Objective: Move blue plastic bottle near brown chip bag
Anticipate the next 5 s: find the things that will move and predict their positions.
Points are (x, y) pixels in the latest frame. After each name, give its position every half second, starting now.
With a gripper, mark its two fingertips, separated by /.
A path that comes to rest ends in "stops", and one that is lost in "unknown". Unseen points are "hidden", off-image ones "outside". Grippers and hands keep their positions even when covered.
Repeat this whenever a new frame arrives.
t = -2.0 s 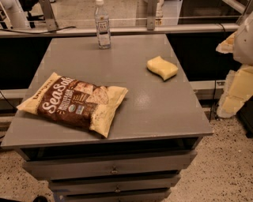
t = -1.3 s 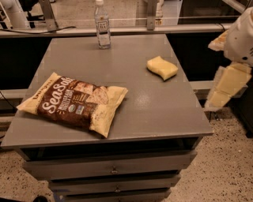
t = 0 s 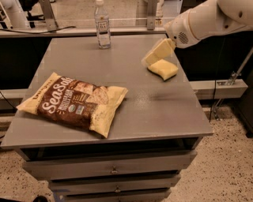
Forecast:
clear plastic bottle: (103, 26) (103, 26) (103, 26) (103, 26) (103, 26) (103, 26) (103, 26) (104, 24) (106, 23) (111, 20) (117, 17)
robot gripper: (144, 64)/(164, 26) (133, 55)/(155, 24) (121, 44)/(146, 20) (109, 30)/(136, 14) (100, 24)/(126, 12) (94, 25)/(116, 12) (89, 25)/(108, 13) (92, 21)/(102, 15) (94, 19)/(104, 14) (100, 16)/(109, 10) (105, 13)/(115, 6)

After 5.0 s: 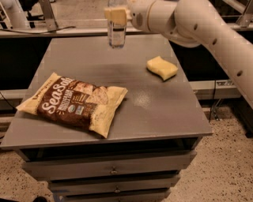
clear plastic bottle: (117, 17) (114, 29) (111, 41) (110, 49) (107, 56) (101, 62) (97, 65) stops
brown chip bag: (75, 103) (75, 103) (75, 103) (75, 103) (75, 103) (74, 104) (72, 106) stops
robot gripper: (105, 13)/(115, 6) (101, 26)/(111, 18) (97, 39)/(108, 30) (97, 46)/(107, 36) (93, 54)/(103, 43) (86, 62)/(97, 50) (82, 67)/(92, 54) (79, 73)/(95, 51) (75, 80)/(97, 47) (98, 79)/(123, 44) (120, 79)/(149, 41)

